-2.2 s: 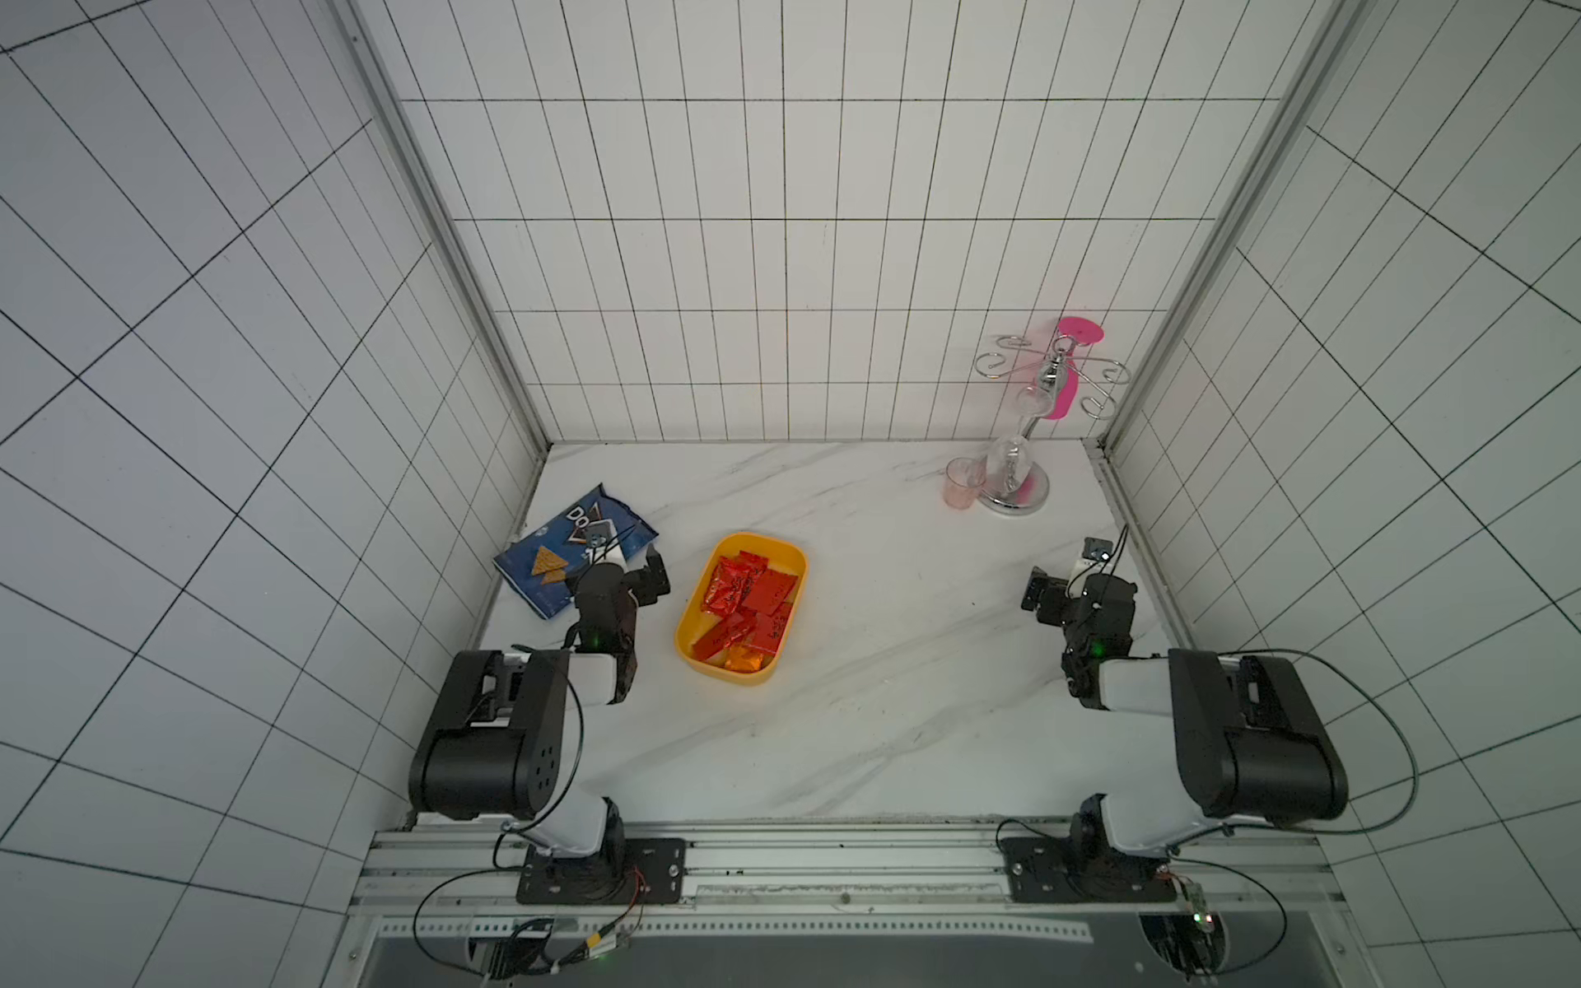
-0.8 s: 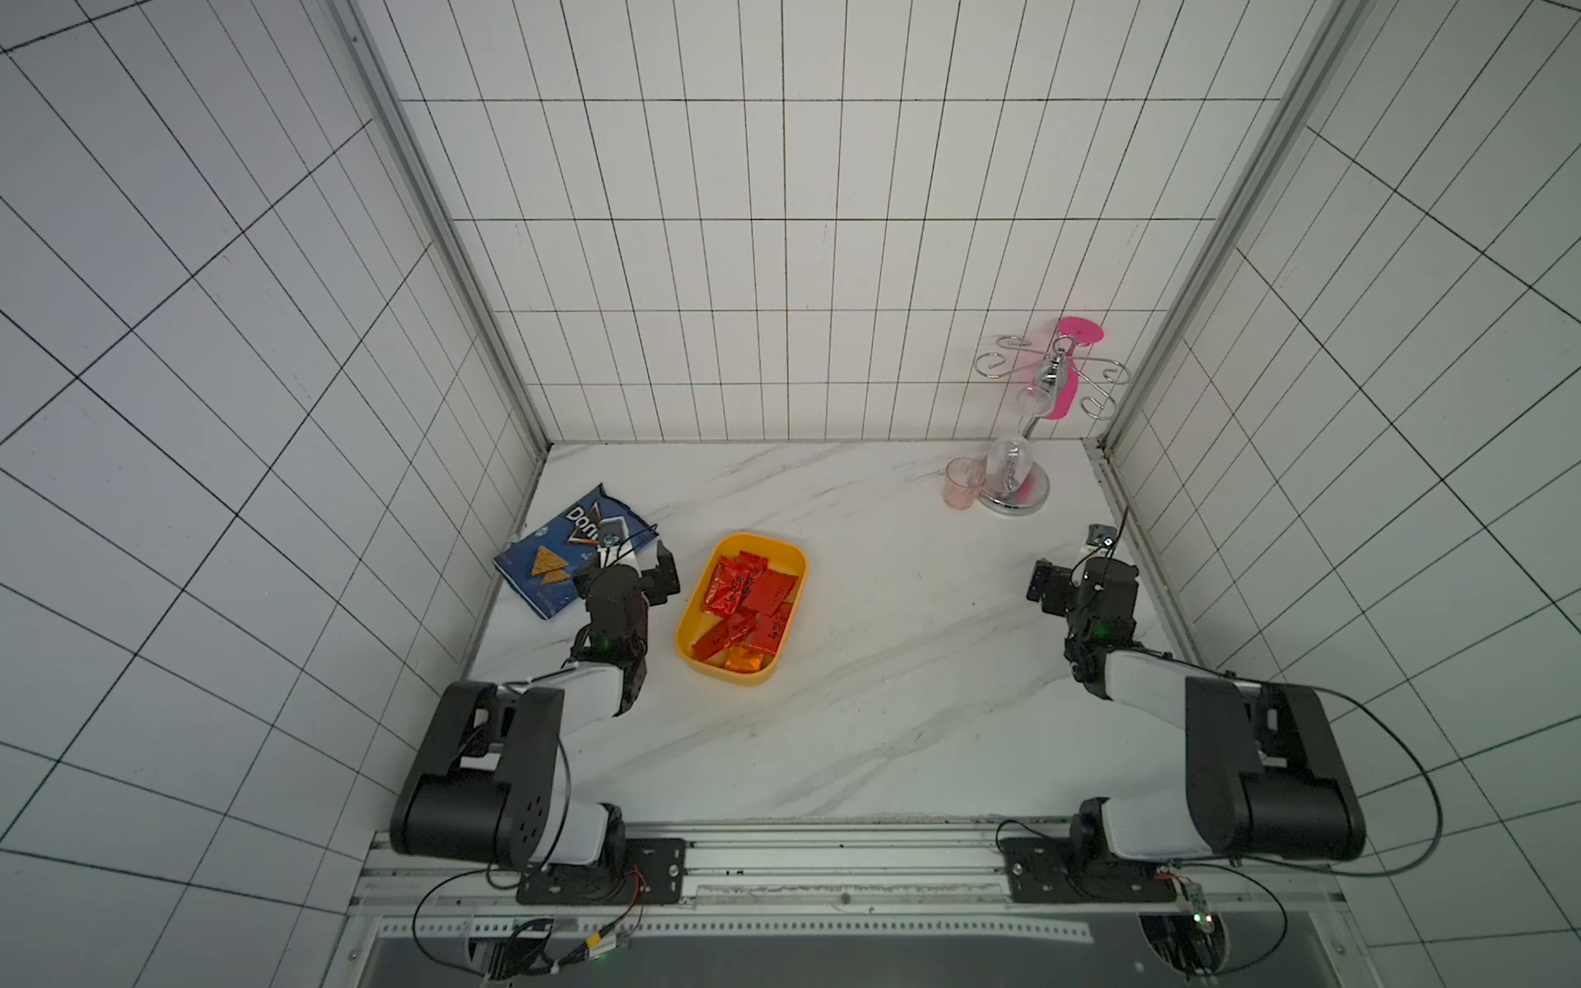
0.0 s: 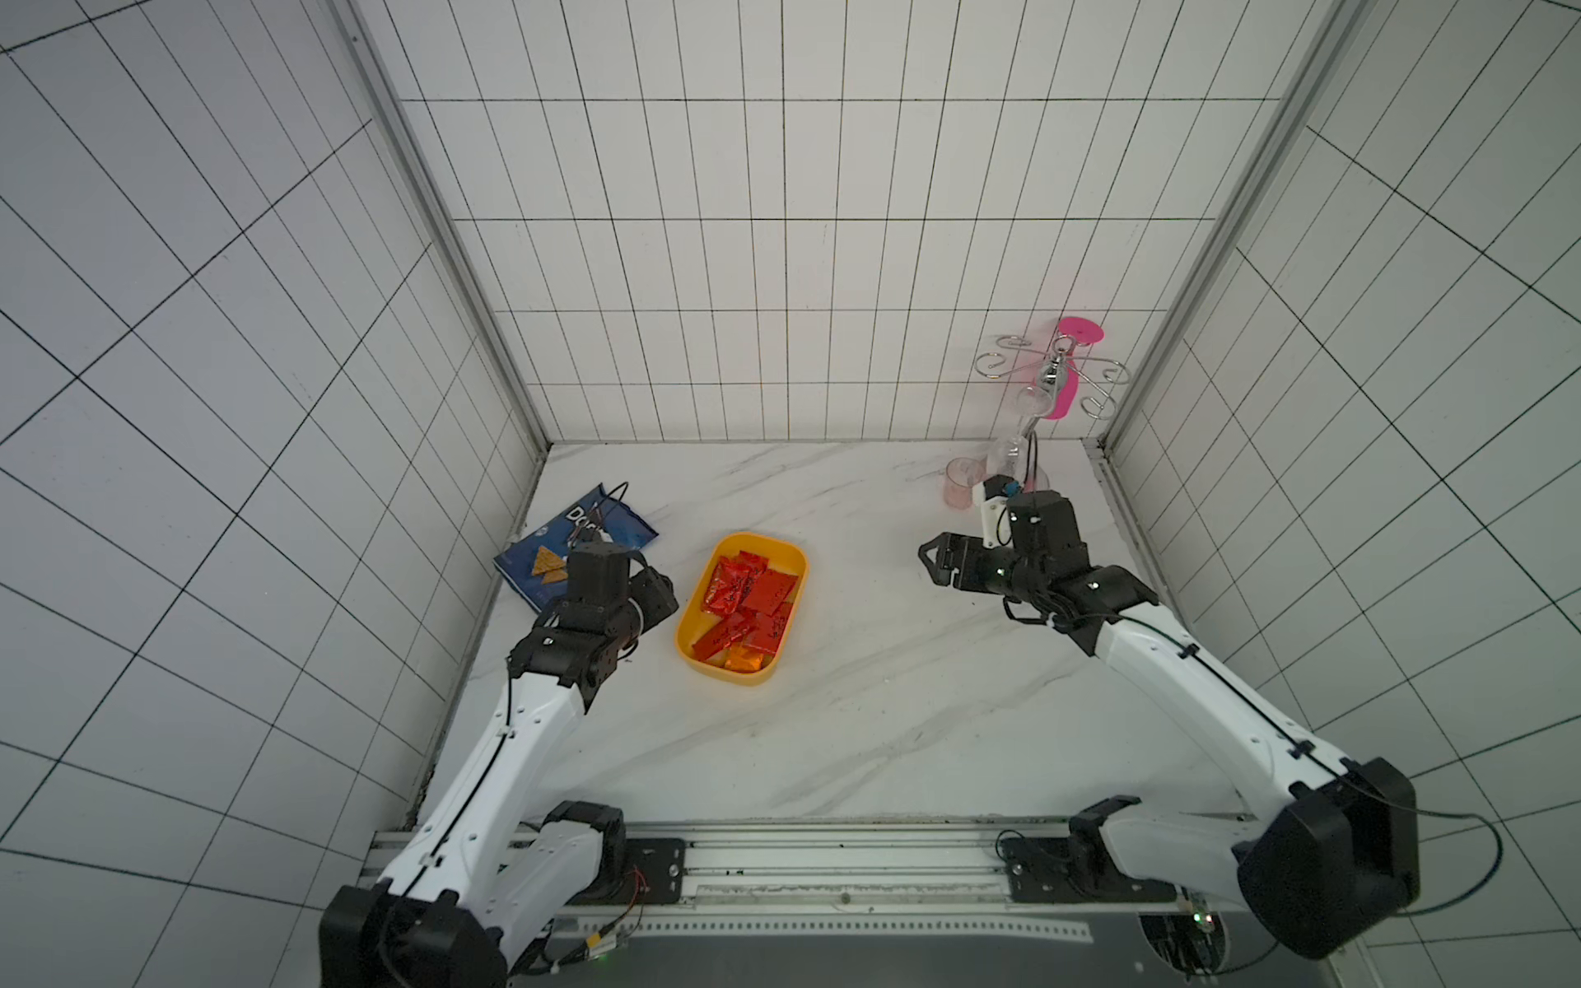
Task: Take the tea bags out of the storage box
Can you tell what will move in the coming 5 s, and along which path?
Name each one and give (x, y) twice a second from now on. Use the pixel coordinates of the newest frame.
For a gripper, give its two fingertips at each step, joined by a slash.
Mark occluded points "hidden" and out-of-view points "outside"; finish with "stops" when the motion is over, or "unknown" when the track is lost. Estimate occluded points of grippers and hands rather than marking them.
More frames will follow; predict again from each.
red tea bag: (768, 593) (768, 594) (768, 593) (782, 599) (789, 604) stops
left gripper: (635, 578)/(664, 578) (673, 639)/(690, 641) (683, 637)/(696, 637) (696, 637)/(706, 637) stops
right gripper: (931, 580)/(921, 548) (922, 605)/(911, 578) (924, 605)/(912, 578) (878, 605)/(860, 580) (828, 598)/(809, 577) (779, 588)/(762, 573) (771, 588)/(751, 573) (770, 589)/(750, 575) (767, 597)/(747, 584) (770, 597)/(751, 585) (776, 593)/(760, 581)

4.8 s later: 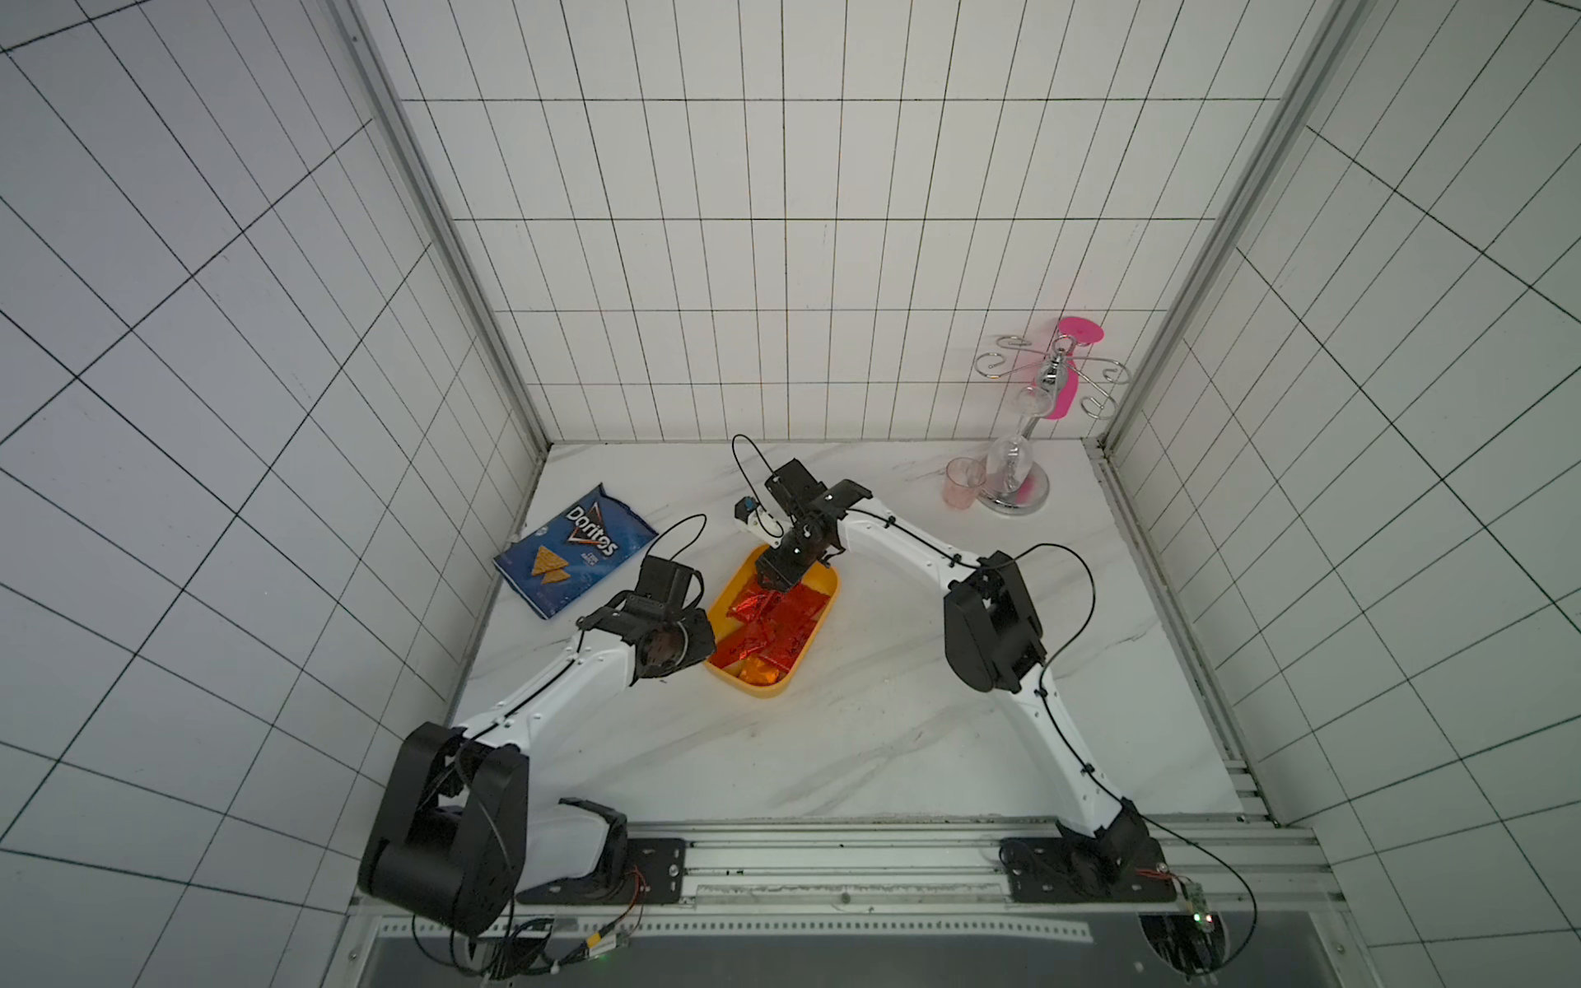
yellow storage box: (771, 620) (771, 620) (771, 620) (768, 618) (755, 611) (736, 606) stops
red tea bag: (756, 598) (756, 598) (757, 596) (783, 573) (860, 550) (864, 583) (865, 588) (865, 588) hidden (865, 588) (865, 588)
red tea bag: (795, 610) (795, 610) (795, 610) (793, 609) (780, 602) (763, 596) stops
red tea bag: hidden hidden hidden (771, 589) (757, 585) (736, 581) (734, 580) (734, 580) hidden hidden hidden
right gripper: (776, 593)/(758, 580) (778, 593)/(763, 583) (776, 590)/(768, 585) (798, 563)/(791, 558) (889, 540)/(884, 533) (887, 574)/(882, 566) (810, 583)/(795, 567) (763, 620)/(739, 595) (741, 627)/(714, 605) (746, 637)/(719, 615) (742, 633)/(729, 623)

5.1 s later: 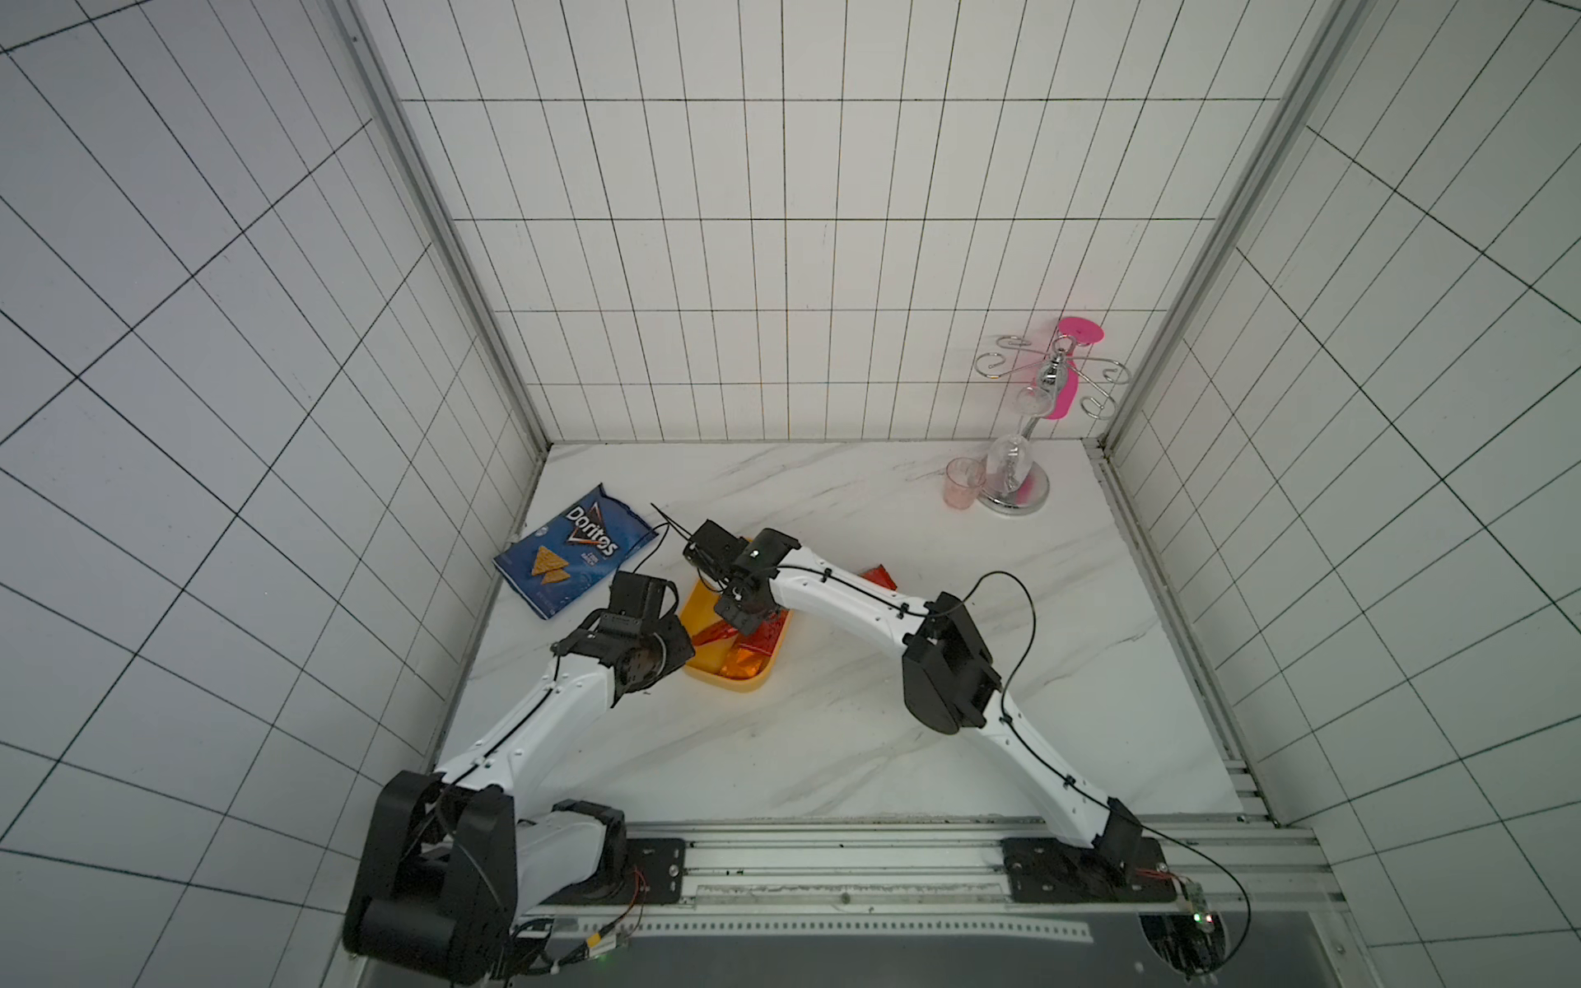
red tea bag: (763, 605) hidden (852, 550) (918, 583) (924, 608) (921, 605) (921, 605) hidden hidden hidden (921, 605)
red tea bag: (719, 630) (719, 634) (719, 635) (719, 635) (719, 635) (719, 635) (719, 635) (719, 636) (720, 636) (736, 609) (790, 553)
right gripper: (741, 632)/(731, 625) (749, 591)/(740, 584) (856, 554)/(848, 545) (933, 573)/(926, 566) (949, 590)/(941, 583) (913, 591)/(890, 581) (785, 626)/(762, 610) (755, 657)/(739, 642) (750, 649)/(740, 638) (762, 619)/(758, 612) (818, 569)/(812, 562)

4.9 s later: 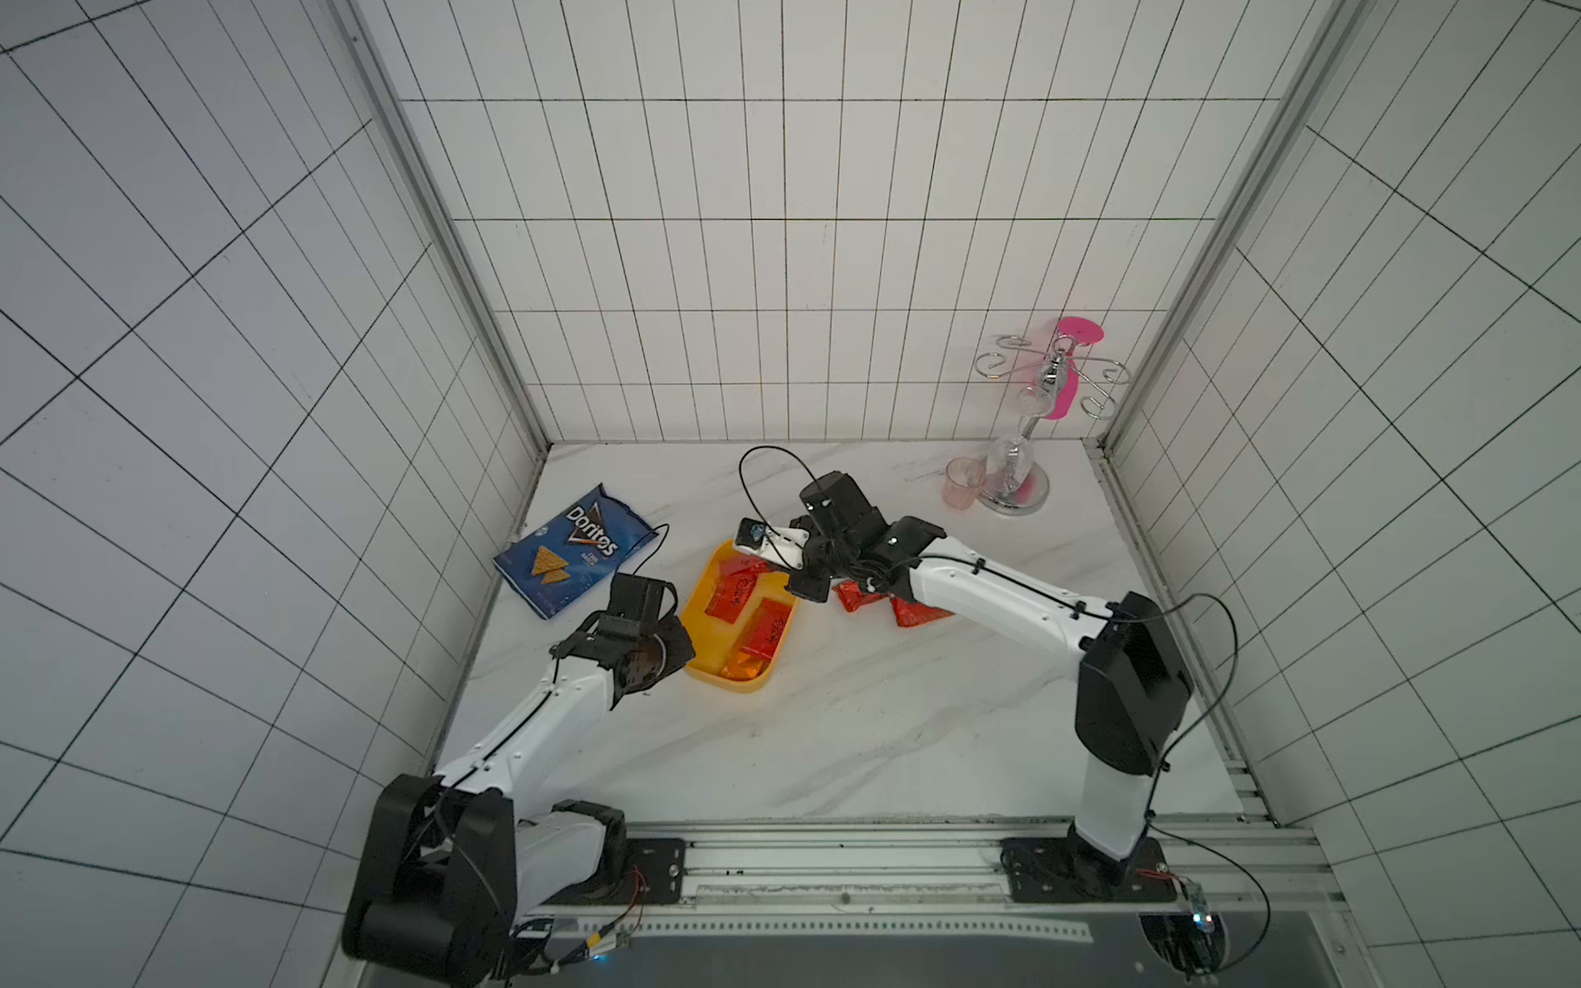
red tea bag: (763, 566) (870, 514) hidden hidden (989, 613) (991, 610) hidden hidden (991, 610) (991, 610) hidden
right gripper: (793, 580)/(788, 573) (918, 560)/(912, 553) (973, 611)/(966, 606) (976, 634)/(959, 627) (950, 613)/(926, 598) (867, 590)/(848, 571) (772, 616)/(753, 604) (768, 617)/(748, 605) (768, 628)/(748, 618) (764, 628)/(754, 621) (767, 616)/(760, 610)

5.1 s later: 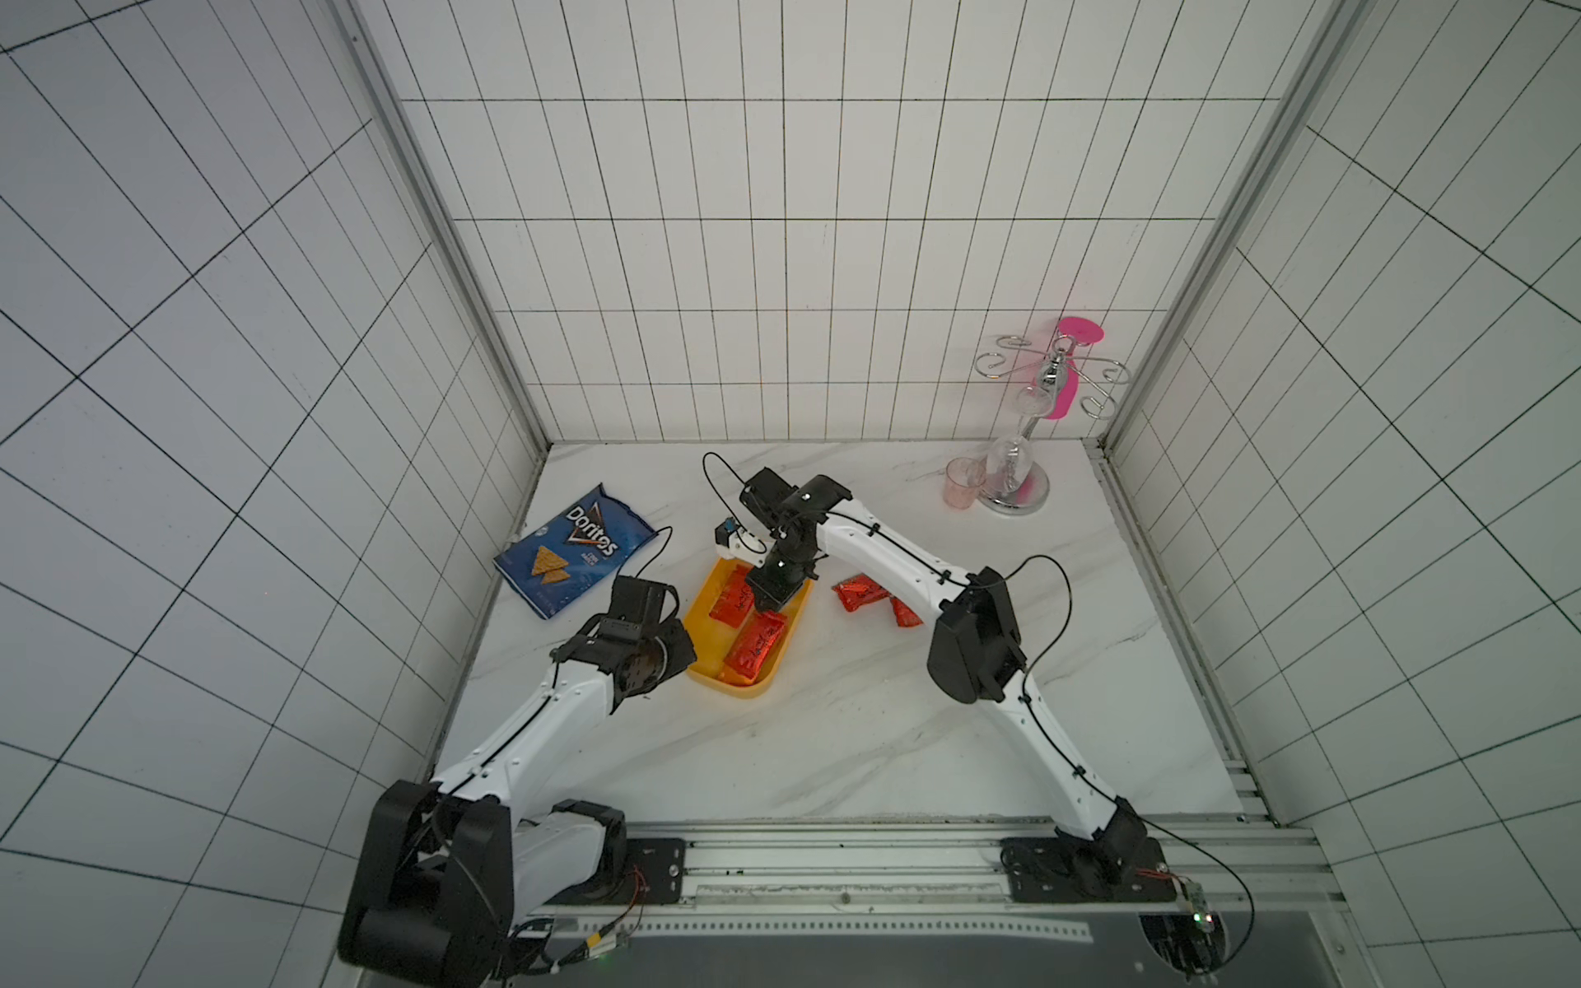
red tea bag: (756, 645) (778, 580) (813, 621) (843, 657) stops
right gripper: (768, 613)/(761, 608) (793, 563)/(786, 558) (831, 603)/(824, 597) (866, 638)/(859, 630) (870, 633)/(859, 622) (834, 608)/(815, 591) (772, 631)/(755, 616) (761, 631)/(744, 616) (761, 634)/(745, 622) (763, 628)/(754, 622) (769, 604)/(762, 599)

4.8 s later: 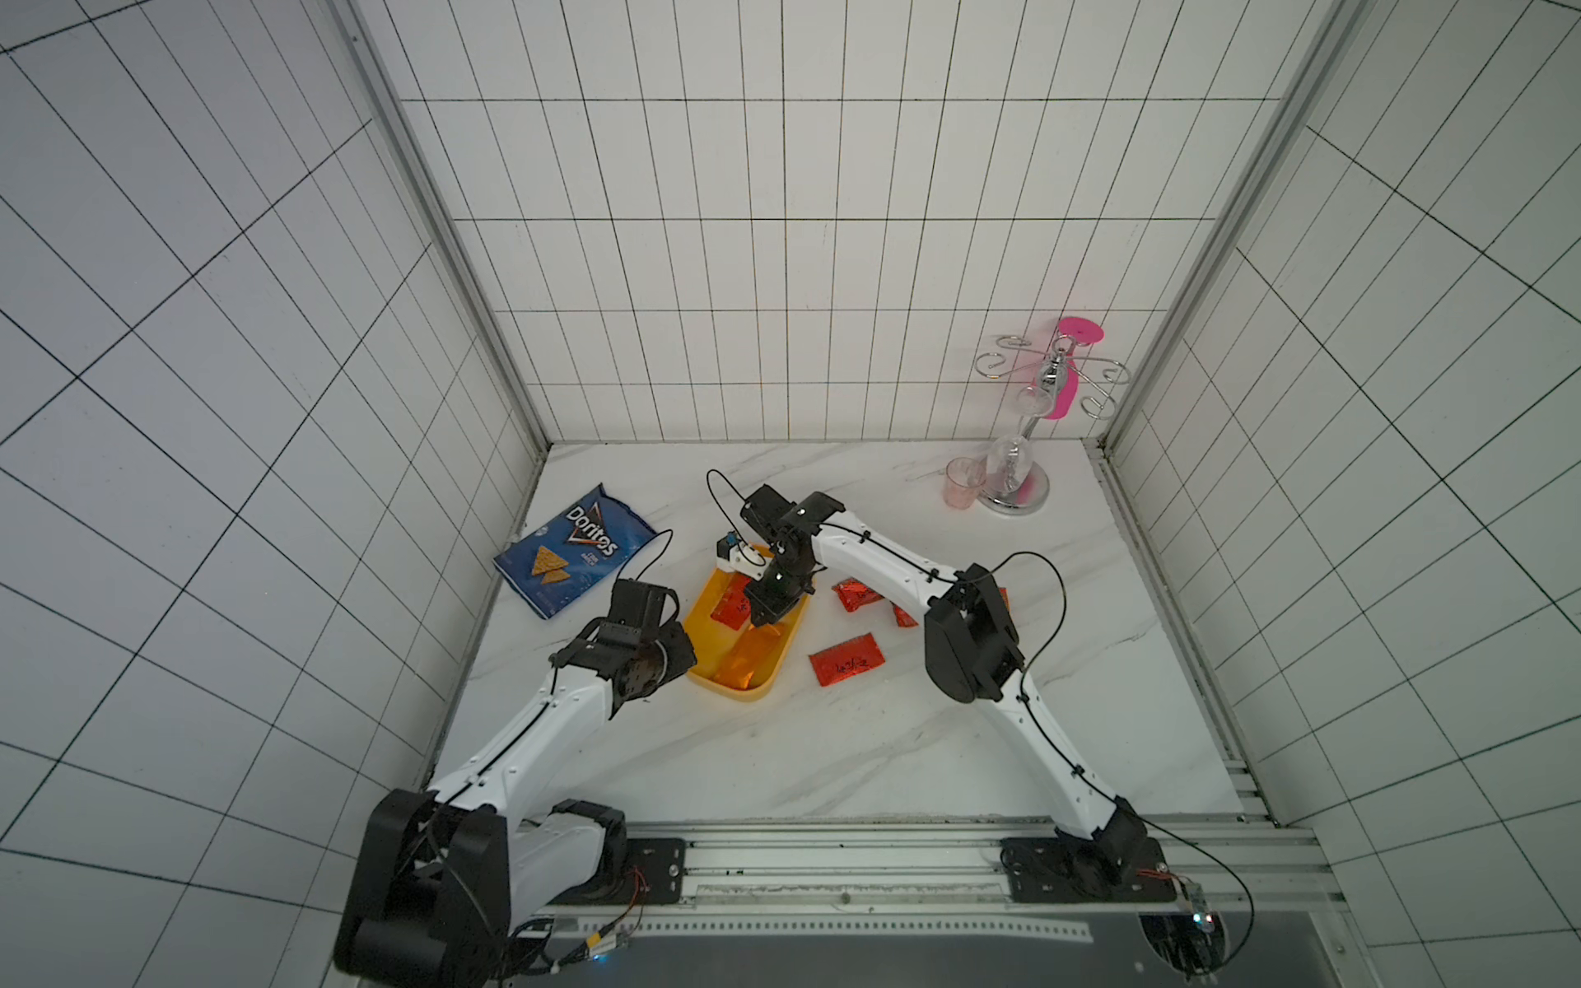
orange tea bag: (751, 655) (754, 598) (878, 651) (903, 680) stops
right gripper: (763, 625)/(756, 620) (781, 563)/(773, 558) (905, 626)/(898, 618) (930, 655)/(923, 650) (938, 659)/(917, 652) (905, 627)/(884, 615) (808, 586)/(789, 567) (766, 583)/(746, 566) (766, 588)/(746, 571) stops

